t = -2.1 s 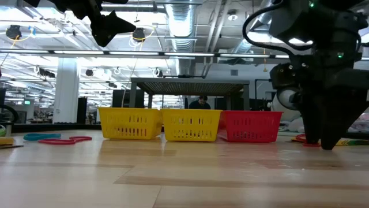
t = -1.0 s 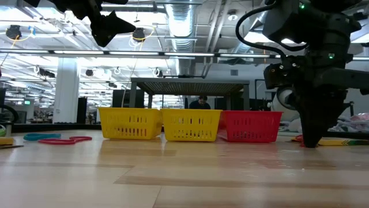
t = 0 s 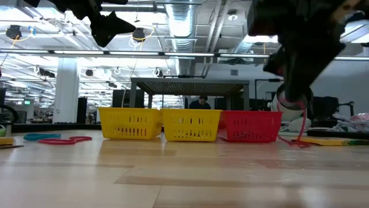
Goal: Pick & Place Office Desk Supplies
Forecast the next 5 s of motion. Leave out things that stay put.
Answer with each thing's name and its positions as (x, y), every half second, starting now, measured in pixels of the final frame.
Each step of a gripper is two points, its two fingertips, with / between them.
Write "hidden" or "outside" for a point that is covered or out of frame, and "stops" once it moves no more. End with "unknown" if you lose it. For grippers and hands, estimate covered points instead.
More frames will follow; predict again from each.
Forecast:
red ribbon loop: (293, 127) (271, 101) (248, 78) (252, 79) (247, 80) (245, 96) (246, 112) (246, 121) hidden hidden hidden
robot's left gripper: (134, 28)/(127, 3) (133, 27)/(125, 1) (133, 28)/(124, 2) (126, 37)/(115, 11) (125, 32)/(111, 3) (124, 32)/(110, 2) (124, 32)/(110, 2) (125, 30)/outside (125, 30)/(111, 0) (124, 32)/(109, 5) (124, 32)/(109, 4)
robot's right gripper: (289, 104)/(289, 104) (269, 64)/(269, 64) (255, 39)/(255, 39) (248, 42)/(248, 42) (246, 38)/(246, 38) (244, 67)/(244, 67) (244, 104)/(244, 104) (241, 109)/(241, 109) (238, 107)/(237, 107) (237, 86)/(233, 90) (301, 41)/(288, 56)

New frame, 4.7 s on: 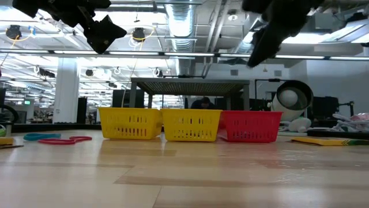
robot's left gripper: (124, 32)/(109, 5) (125, 31)/(109, 3) (126, 27)/outside (127, 25)/outside (125, 24)/outside (125, 24)/outside (125, 24)/outside (122, 21)/outside (120, 19)/outside stops
robot's right gripper: (254, 59)/(247, 68) (348, 56)/(324, 70) outside outside outside outside outside outside outside outside outside

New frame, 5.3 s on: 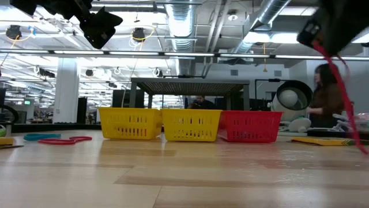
red ribbon loop: (342, 92) (295, 58) (264, 54) (243, 56) (241, 68) (247, 86) (245, 114) hidden hidden hidden hidden
robot's right gripper: (329, 59)/(329, 59) (291, 18)/(291, 18) (255, 11)/(255, 11) (243, 10)/(243, 10) (240, 35)/(240, 35) (241, 50)/(241, 50) (241, 100)/(241, 100) (242, 125)/(242, 125) (248, 127)/(248, 127) (248, 127)/(246, 126) (240, 117)/(238, 117)

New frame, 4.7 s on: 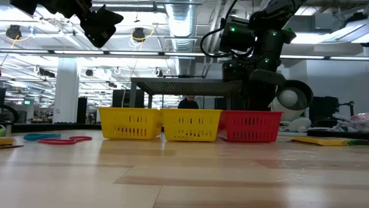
robot's right gripper: (248, 126)/(245, 126) (238, 111)/(236, 112) (240, 103)/(238, 103) (237, 63)/(235, 67) (236, 56)/(235, 60) (236, 56)/(235, 60) (236, 56)/(234, 60) (287, 72)/(278, 74) (336, 121)/(320, 119) (335, 130)/(318, 128) (332, 121)/(313, 121)

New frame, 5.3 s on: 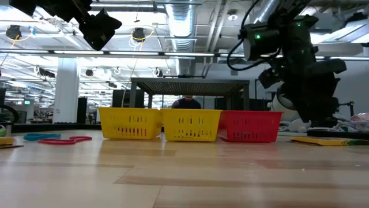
yellow Crayola crayon box: (331, 142) (331, 142) (331, 142) (331, 142) (332, 142) (333, 141) (328, 138) (333, 122) (323, 99) (268, 64) (230, 55)
robot's left gripper: (119, 23)/outside (119, 23)/outside (119, 23)/outside (119, 23)/outside (119, 23)/outside (119, 22)/outside (121, 19)/outside (123, 13)/outside (126, 6)/outside (141, 6)/outside (166, 23)/outside
robot's right gripper: (320, 123)/(306, 123) (330, 122)/(311, 117) (335, 121)/(312, 116) (328, 127)/(300, 124) (349, 148)/(315, 142) (353, 152)/(319, 146) (343, 150)/(317, 146) (339, 126)/(318, 124) (340, 109)/(320, 109) (264, 60)/(255, 62) (224, 58)/(218, 53)

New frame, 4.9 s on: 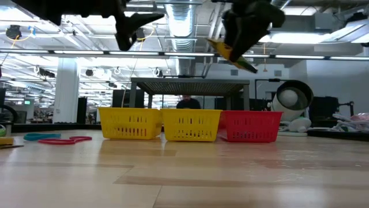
yellow Crayola crayon box: (232, 55) (224, 52) (217, 48) (211, 45) (214, 47) (212, 49) (195, 52) (190, 66) (186, 90) (186, 94) (191, 98)
robot's left gripper: (163, 14)/outside (175, 45)/(177, 19) (195, 41)/(198, 15) (198, 39)/(200, 26) (199, 32)/(199, 31) (198, 37)/(198, 36) (183, 38)/(184, 38) (180, 55)/(180, 55) (176, 81)/(176, 81) (177, 85)/(177, 85) (182, 91)/(182, 91)
robot's right gripper: (231, 61)/(224, 57) (214, 52)/(209, 47) (210, 51)/(205, 46) (210, 51)/(205, 46) (210, 51)/(205, 46) (213, 50)/(208, 47) (229, 39)/(221, 37) (244, 8)/(238, 15) (262, 24)/(256, 27) (265, 29)/(259, 33) (265, 29)/(259, 33)

